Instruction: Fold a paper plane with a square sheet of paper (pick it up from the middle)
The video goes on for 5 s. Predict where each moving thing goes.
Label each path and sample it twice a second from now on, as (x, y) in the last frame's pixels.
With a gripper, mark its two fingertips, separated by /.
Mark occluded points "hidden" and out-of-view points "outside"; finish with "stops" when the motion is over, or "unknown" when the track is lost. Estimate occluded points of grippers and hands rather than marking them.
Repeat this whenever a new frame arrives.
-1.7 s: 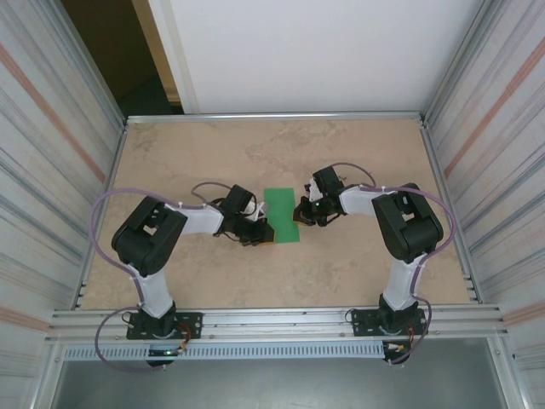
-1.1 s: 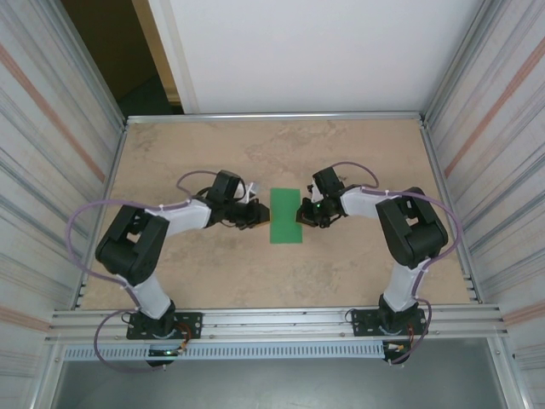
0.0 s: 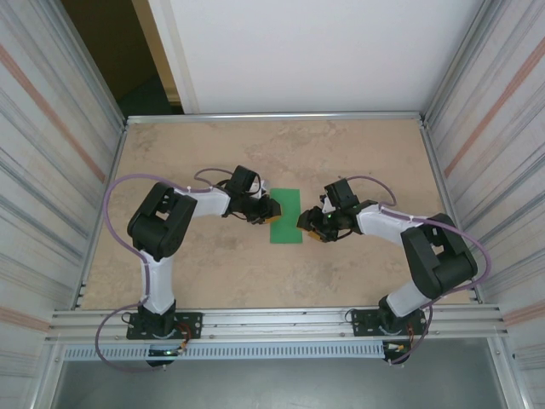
robot's right gripper: (298, 227)/(308, 233) (297, 233)/(305, 238) (297, 236)/(303, 240) (296, 235)/(302, 239) (293, 223)/(300, 228) (291, 233)/(296, 236) (296, 231)/(298, 233) (299, 233)/(299, 233) (299, 233)/(299, 233) (289, 225)/(289, 225) (283, 221)/(283, 221)

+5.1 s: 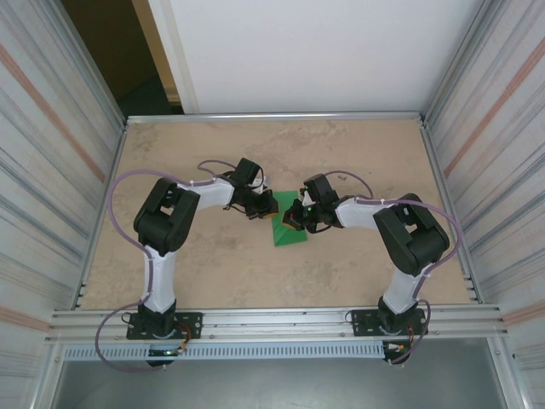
robot's left gripper: (277, 214)/(278, 213) (277, 214)/(278, 213) (277, 214)/(278, 213) (277, 214)/(278, 213) (277, 214)/(278, 213) (275, 214)/(278, 213) (273, 215)/(275, 214) (273, 215)/(275, 214) (265, 209)/(269, 207) (269, 210)/(270, 209) (277, 222)/(277, 222)

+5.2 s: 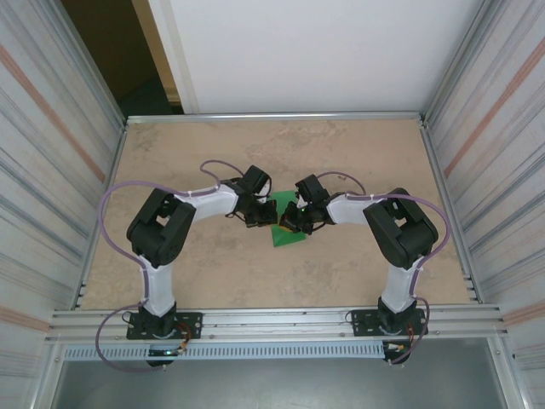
robot's left gripper: (275, 223)/(276, 223) (275, 223)/(275, 223) (275, 222)/(276, 222) (275, 222)/(275, 222) (275, 222)/(275, 222) (275, 222)/(276, 222) (277, 220)/(278, 220) (277, 220)/(278, 220) (278, 216)/(279, 215) (284, 229)/(285, 229) (283, 233)/(283, 233)
robot's right gripper: (280, 226)/(280, 226) (285, 219)/(285, 219) (286, 222)/(286, 222) (307, 219)/(307, 219) (287, 219)/(287, 219) (314, 212)/(314, 212) (283, 220)/(283, 220) stops

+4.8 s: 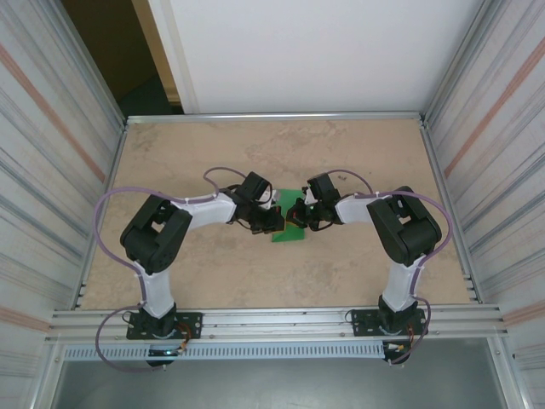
robot's left gripper: (284, 230)/(285, 230) (282, 234)/(282, 234) (281, 234)/(282, 234) (280, 237)/(280, 237) (265, 248)/(265, 248) (278, 232)/(278, 232) (275, 237)/(275, 237) (275, 237)/(275, 237) (280, 235)/(280, 235) (278, 239)/(279, 239) (279, 235)/(282, 234)
robot's right gripper: (286, 220)/(286, 220) (286, 220)/(286, 220) (286, 220)/(286, 220) (287, 220)/(287, 220) (286, 221)/(286, 221) (286, 221)/(286, 221) (288, 222)/(288, 222) (283, 230)/(283, 230) (284, 229)/(284, 229) (294, 222)/(294, 222) (313, 204)/(315, 205)

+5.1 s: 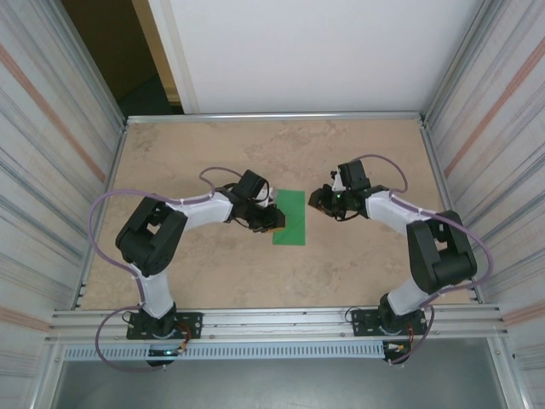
green folded paper: (290, 217) (290, 217) (290, 217) (290, 217) (289, 216) (288, 203) (284, 174) (281, 169) (287, 169) (286, 170) (265, 180)
robot's left gripper: (281, 228)/(285, 227) (279, 219)/(284, 217) (277, 221)/(281, 219) (277, 221)/(282, 219) (277, 221)/(281, 219) (262, 203)/(271, 196) (253, 195)/(266, 184) (278, 188)/(286, 181) (279, 184)/(283, 181) (277, 181)/(278, 180) (259, 190)/(261, 189)
robot's right gripper: (310, 203)/(315, 206) (297, 216)/(305, 222) (295, 219)/(301, 225) (293, 218)/(296, 222) (291, 219)/(293, 221) (292, 204)/(292, 204) (289, 176)/(289, 176) (288, 169)/(288, 169) (293, 171)/(293, 171) (294, 170)/(298, 176) (314, 178)/(327, 190)

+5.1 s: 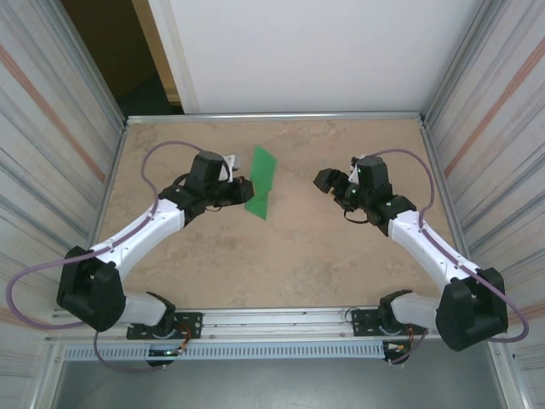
green folded paper: (261, 181) (250, 197) (251, 210) (254, 215) (253, 215) (264, 218) (282, 222) stops
robot's left gripper: (252, 191)/(254, 190) (235, 196)/(238, 197) (265, 217)/(274, 219) (242, 204)/(256, 198) (209, 217)/(230, 203) (213, 217)/(233, 205) (228, 221)/(244, 208) (249, 228)/(261, 220) (262, 238)/(268, 234) (264, 243)/(271, 240) (269, 235)/(275, 232)
robot's right gripper: (316, 179)/(330, 191) (325, 185)/(341, 196) (334, 191)/(350, 204) (296, 202)/(310, 210) (251, 210)/(262, 215) (259, 215)/(269, 219) (278, 217)/(289, 223) (282, 219)/(288, 222) stops

